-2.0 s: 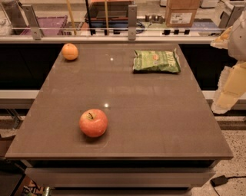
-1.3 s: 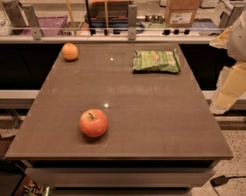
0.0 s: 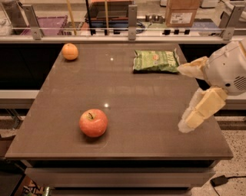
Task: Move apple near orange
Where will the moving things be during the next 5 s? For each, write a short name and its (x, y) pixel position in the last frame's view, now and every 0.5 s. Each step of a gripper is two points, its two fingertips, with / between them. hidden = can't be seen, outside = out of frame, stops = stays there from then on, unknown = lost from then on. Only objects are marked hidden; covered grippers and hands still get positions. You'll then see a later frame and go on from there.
robot gripper: (184, 129)/(178, 69) (163, 141)/(167, 77) (155, 145)/(162, 80) (151, 145)/(159, 81) (143, 146)/(149, 84) (131, 148)/(139, 85) (119, 149)/(131, 87) (108, 155)/(123, 93) (97, 156)/(114, 95) (89, 152)/(107, 93) (85, 141)/(99, 97)

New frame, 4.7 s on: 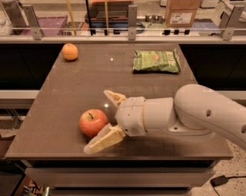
red apple: (93, 123) (93, 119) (93, 115) (95, 111) (93, 99) (89, 85) (86, 72) (85, 64) (83, 59) (79, 53) (78, 50)
robot gripper: (88, 150)/(105, 92) (84, 137)/(95, 100) (84, 129)/(93, 100) (86, 125)/(94, 97) (85, 113)/(92, 85) (80, 98)/(89, 73) (77, 83)/(88, 61) (76, 74)/(87, 53) (74, 69)/(85, 49) (71, 63)/(82, 43) (70, 60)/(81, 41)

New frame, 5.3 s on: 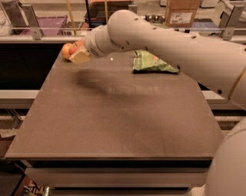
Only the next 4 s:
red apple: (79, 49) (80, 51) (81, 52) (83, 53) (84, 56) (85, 57) stops
robot gripper: (70, 59)/(82, 41) (72, 59)/(83, 42) (73, 59)/(85, 44) (75, 60)/(86, 45) (76, 62)/(87, 47) (77, 63)/(88, 49) stops

